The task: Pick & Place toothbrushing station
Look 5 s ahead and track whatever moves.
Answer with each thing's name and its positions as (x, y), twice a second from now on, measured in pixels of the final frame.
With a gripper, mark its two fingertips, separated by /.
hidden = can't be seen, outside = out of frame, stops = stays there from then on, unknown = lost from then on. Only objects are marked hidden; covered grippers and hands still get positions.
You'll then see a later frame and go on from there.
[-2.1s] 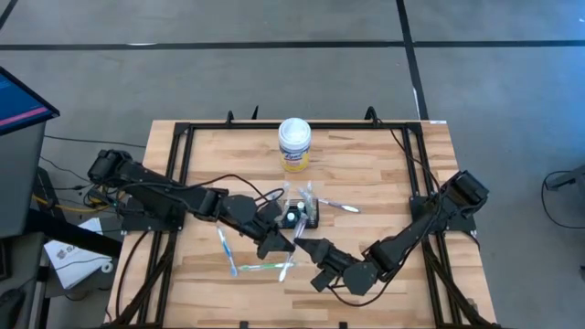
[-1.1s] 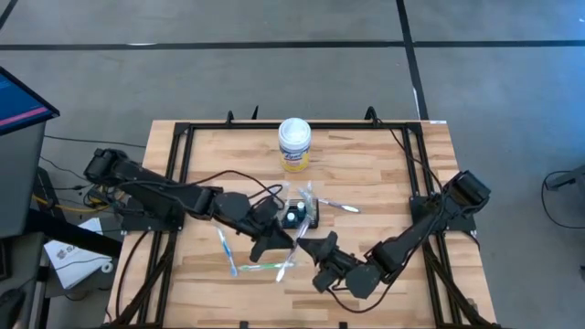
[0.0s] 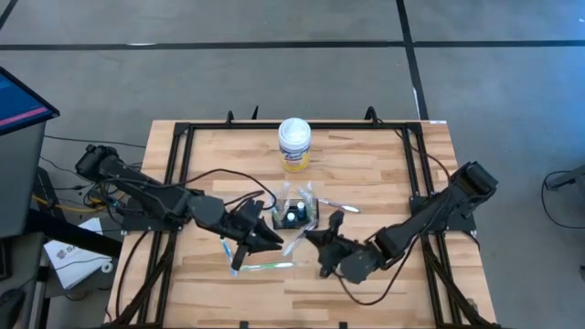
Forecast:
white and lavender toothbrush: (301, 238) (306, 230) (311, 222) (315, 215) (314, 214) (312, 214) (311, 214) (311, 214) (315, 216) stops
robot's left gripper: (284, 241)/(283, 246) (283, 241)/(282, 246) (276, 246)/(276, 252) (271, 249)/(270, 255) (275, 252)/(275, 258) stops
robot's right gripper: (304, 232)/(304, 232) (314, 223)/(314, 223) (314, 219)/(314, 219) (313, 214)/(313, 214) (318, 211)/(318, 211) (313, 213)/(313, 213) (312, 213)/(312, 213) (311, 215)/(312, 211) (310, 217)/(311, 212) (309, 218)/(313, 208) (323, 211)/(325, 203)

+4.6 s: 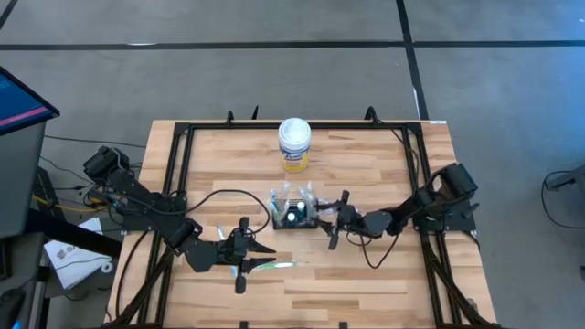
robot's right gripper: (310, 217)/(313, 207) (325, 211)/(328, 203) (329, 219)/(331, 210) (339, 218)/(340, 211) (340, 206)/(343, 199) (335, 203)/(339, 194) (328, 206)/(330, 198) (326, 204)/(327, 200) (327, 203)/(327, 203) (327, 201)/(327, 201) (328, 195)/(328, 195)

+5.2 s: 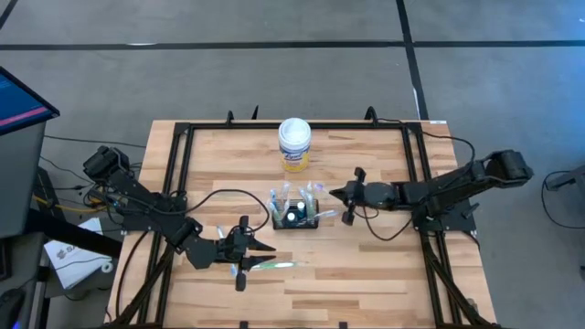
white and purple toothbrush: (333, 195) (332, 193) (337, 197) (330, 208) (323, 220) (316, 221) (310, 220) (308, 219) (306, 219) (301, 223) (288, 223)
robot's left gripper: (276, 251)/(276, 256) (276, 250)/(276, 256) (282, 236)/(283, 242) (300, 227)/(301, 232) (305, 214)/(306, 220) (305, 215)/(306, 221) (305, 214)/(306, 223) (306, 208)/(307, 215) (307, 213)/(307, 213) (299, 218)/(299, 219) (287, 221)/(287, 222)
robot's right gripper: (330, 192)/(330, 192) (329, 190)/(329, 190) (334, 194)/(334, 194) (335, 210)/(335, 210) (321, 218)/(321, 218) (313, 219)/(313, 219) (309, 218)/(309, 218) (308, 216)/(308, 216) (306, 217)/(306, 217) (310, 220)/(310, 214) (317, 226)/(316, 219)

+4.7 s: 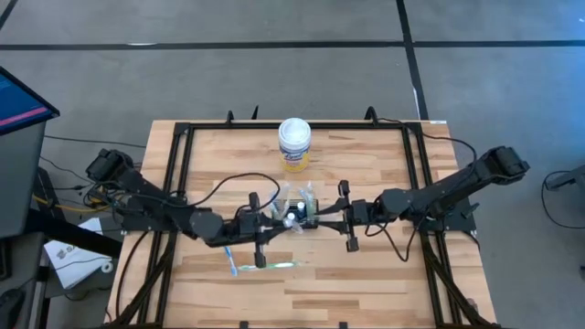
white and purple toothbrush: (295, 226) (282, 221) (278, 216) (271, 212) stops
robot's left gripper: (293, 224)/(293, 224) (282, 217)/(282, 217) (277, 210)/(277, 210) (262, 203)/(262, 203) (271, 206)/(271, 206) (273, 208)/(273, 208) (274, 210)/(274, 210) (274, 209)/(275, 209) (275, 210)/(275, 211) (273, 208)/(276, 212) (267, 206)/(271, 214)

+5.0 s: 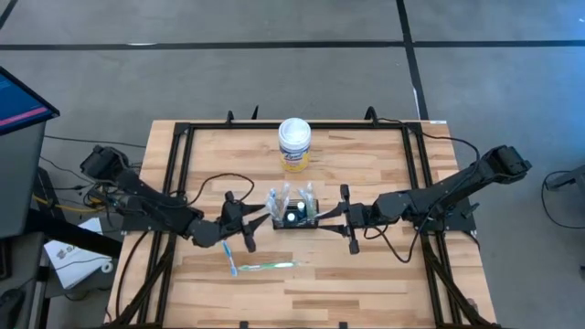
blue toothbrush: (227, 251) (227, 251) (227, 251) (227, 251) (227, 251) (227, 251) (227, 251) (227, 252) (231, 249) (236, 256) (252, 254)
green toothbrush: (268, 266) (268, 266) (268, 266) (268, 266) (268, 266) (268, 266) (268, 266) (268, 266) (277, 262) (283, 259) (283, 259)
robot's left gripper: (267, 206)/(271, 214) (258, 214)/(261, 223) (250, 241)/(250, 247) (239, 247)/(239, 252) (237, 243)/(236, 254) (232, 238)/(229, 249) (229, 237)/(225, 248) (226, 241)/(222, 251) (225, 244)/(223, 248) (227, 249)/(226, 250) (250, 253)/(250, 254)

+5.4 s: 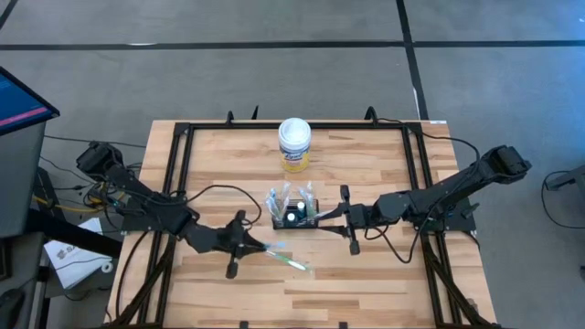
blue toothbrush: (263, 247) (273, 226) (287, 224) (301, 222) (307, 221) stops
robot's left gripper: (266, 248)/(266, 249) (275, 225)/(275, 226) (285, 218)/(285, 219) (307, 216)/(307, 217) (311, 218)/(311, 218) (311, 218)/(311, 219) (311, 219)/(311, 220) (311, 217)/(312, 218) (311, 218)/(312, 219) (310, 217)/(310, 220) (300, 225)/(300, 228)
robot's right gripper: (318, 228)/(317, 221) (318, 225)/(317, 218) (318, 223)/(317, 216) (319, 224)/(318, 217) (319, 224)/(317, 217) (318, 220)/(317, 213) (320, 213)/(319, 206) (316, 216)/(315, 209) (311, 213)/(311, 212) (305, 217)/(305, 217) (306, 214)/(306, 214)

